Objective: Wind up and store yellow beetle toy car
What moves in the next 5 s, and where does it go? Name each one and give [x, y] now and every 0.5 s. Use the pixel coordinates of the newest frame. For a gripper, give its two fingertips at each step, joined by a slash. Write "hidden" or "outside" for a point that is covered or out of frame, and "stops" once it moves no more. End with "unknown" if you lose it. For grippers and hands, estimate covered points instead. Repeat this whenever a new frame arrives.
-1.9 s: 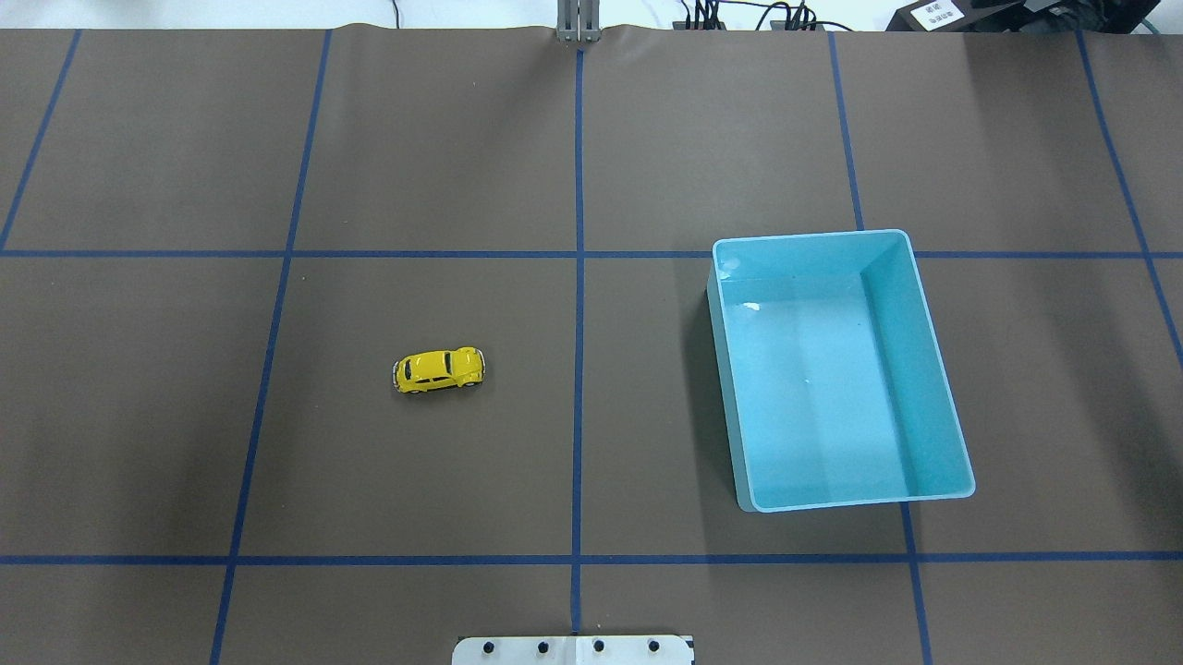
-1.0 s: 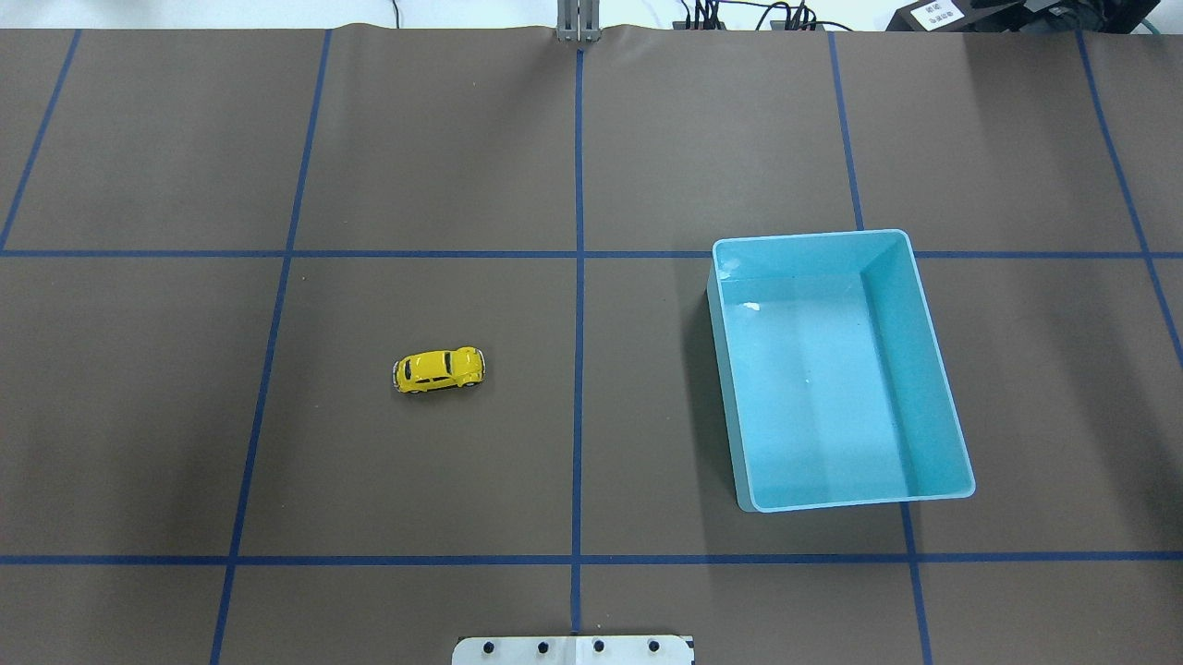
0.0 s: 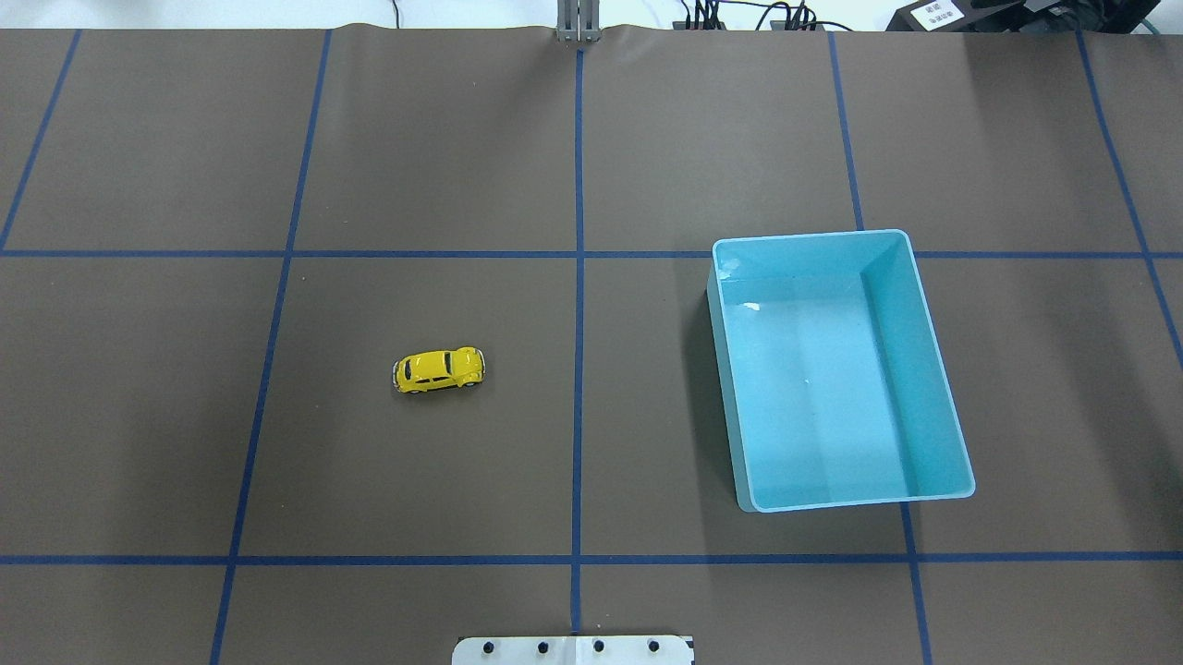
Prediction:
robot's left gripper: outside outside/[54, 227] [188, 240]/[225, 296] [260, 259]/[272, 332] [328, 307]/[327, 386] [388, 318]/[384, 394] [439, 315]/[438, 384] [454, 326]/[453, 392] [457, 332]/[457, 395] [456, 335]/[457, 394] [457, 346]/[457, 388]

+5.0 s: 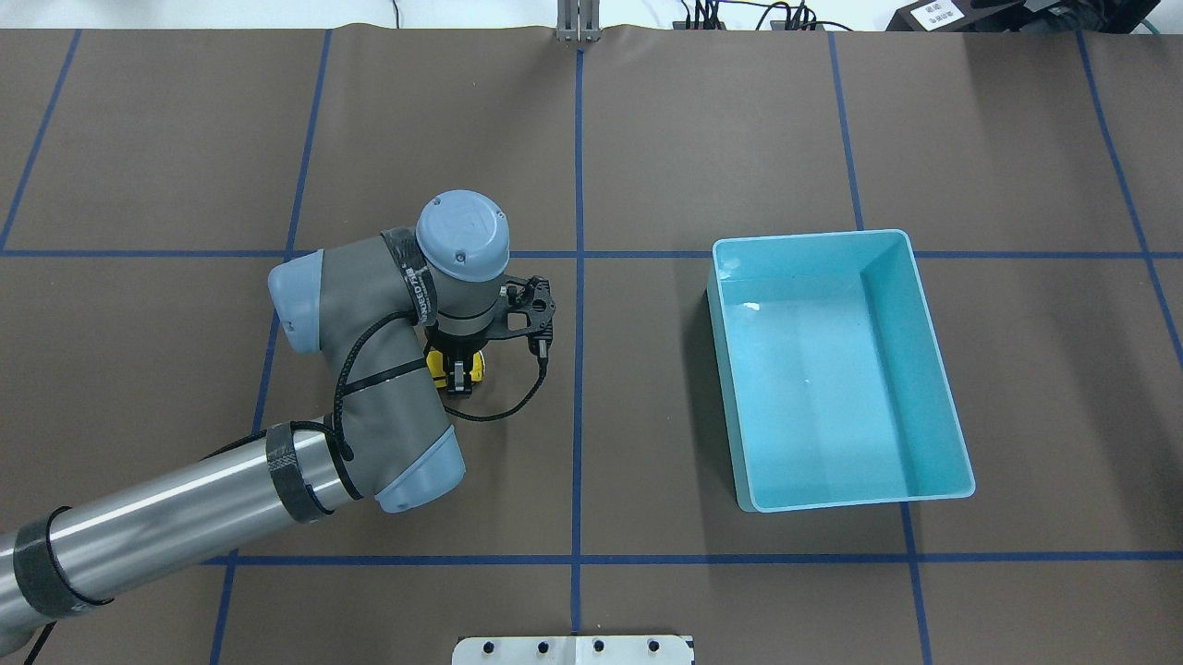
yellow beetle toy car: [438, 369] [432, 372] [423, 375] [415, 378] [417, 380] [416, 381] [411, 383] [404, 388] [391, 388] [381, 388] [372, 390]
robot's left gripper: [457, 347]/[457, 388] [452, 354]/[451, 388] [434, 358]/[432, 394] [435, 359]/[432, 395] [439, 361]/[433, 397] [438, 362]/[432, 397] [436, 366]/[430, 401] [429, 372]/[422, 407] [417, 372]/[411, 407] [407, 370]/[401, 405] [394, 371]/[388, 406]

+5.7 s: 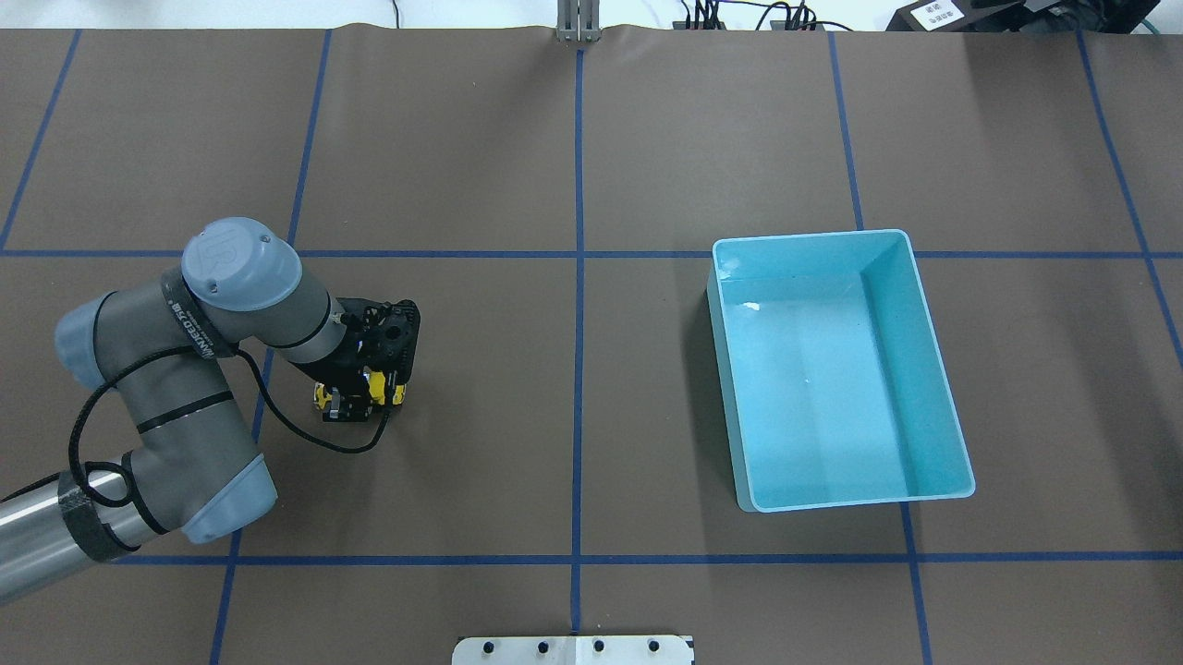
yellow beetle toy car: [359, 392] [351, 392] [343, 392] [334, 391] [324, 390] [398, 385] [542, 376] [614, 372] [664, 369] stops
robot's left gripper: [385, 374]/[378, 409] [380, 374]/[373, 409] [366, 372]/[358, 407] [361, 374]/[353, 409] [354, 371]/[347, 405] [334, 362]/[321, 419] [327, 354]/[314, 418] [278, 336]/[267, 401] [174, 296]/[172, 359] [54, 245]/[77, 295] outside

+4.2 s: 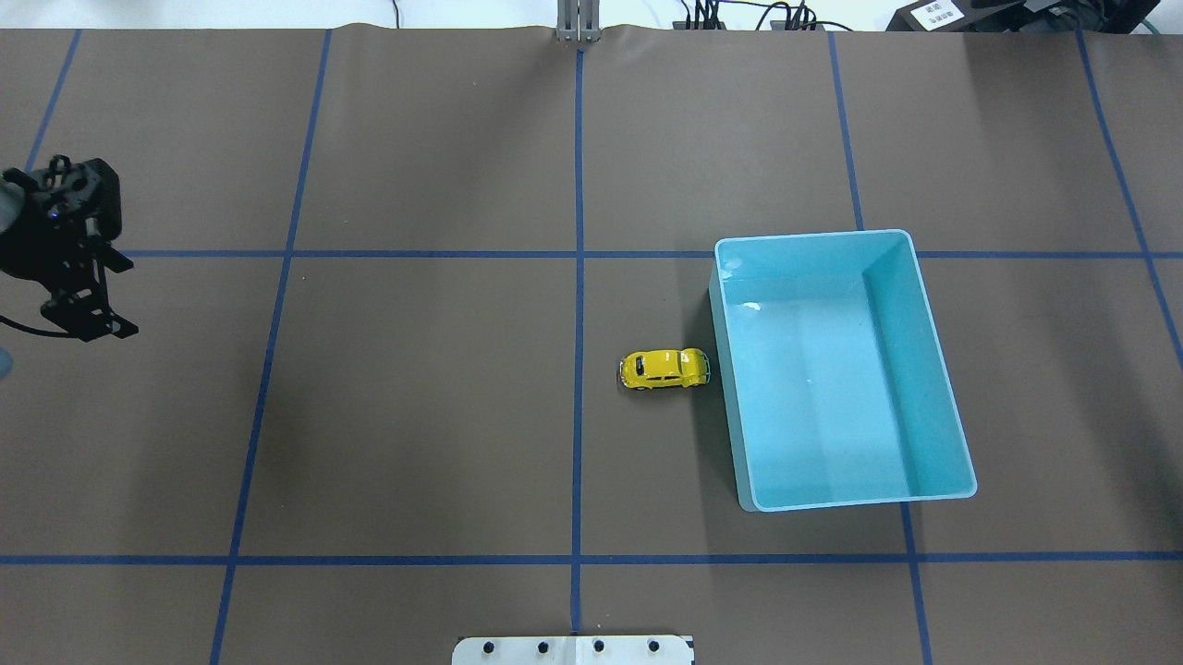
robot's left gripper: [128, 274]/[132, 334] [13, 227]/[47, 270] outside outside outside outside outside outside stops
robot's right gripper: outside outside [1144, 231]/outside [992, 220]/[1048, 176] [849, 269]/[896, 212] [727, 347]/[755, 278] [633, 363]/[647, 297] [632, 391]/[635, 325] [656, 400]/[649, 334] [669, 411]/[659, 346] [672, 409]/[663, 350]

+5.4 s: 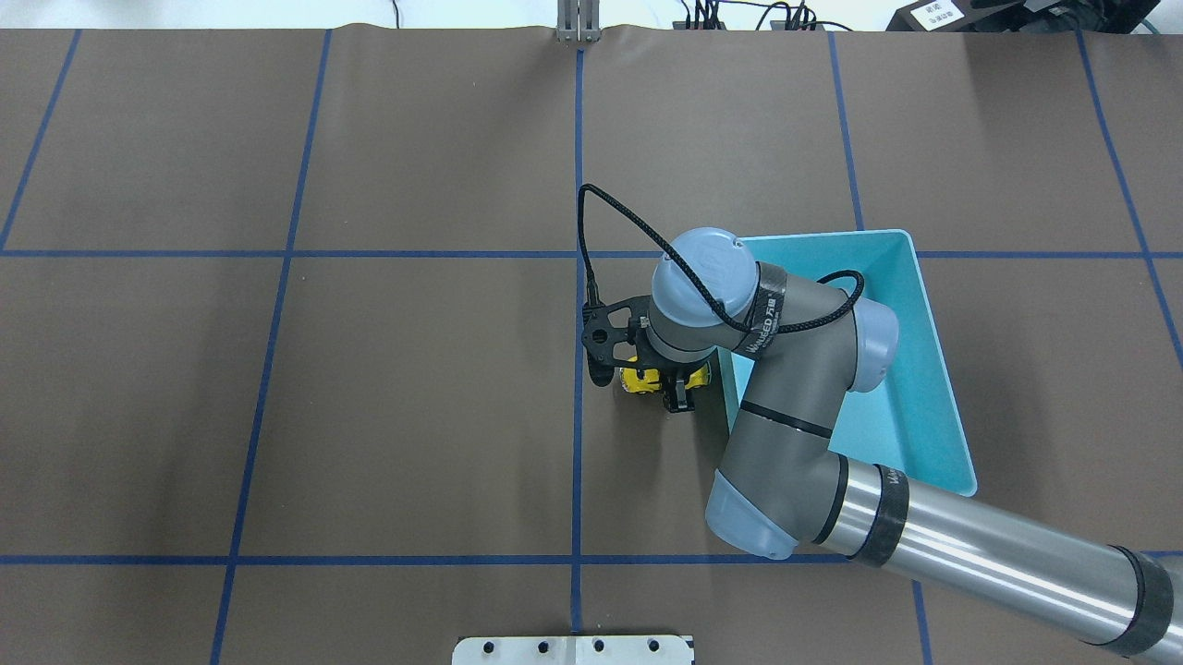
yellow beetle toy car: [665, 373] [720, 354] [778, 337] [826, 355] [823, 370] [819, 381] stops
robot's right gripper: [667, 388]/[662, 356] [678, 381]/[673, 343] [780, 357]/[774, 318] [834, 371]/[825, 336] [828, 390]/[820, 358] [847, 402]/[830, 336] [996, 338]/[992, 270] outside outside outside outside

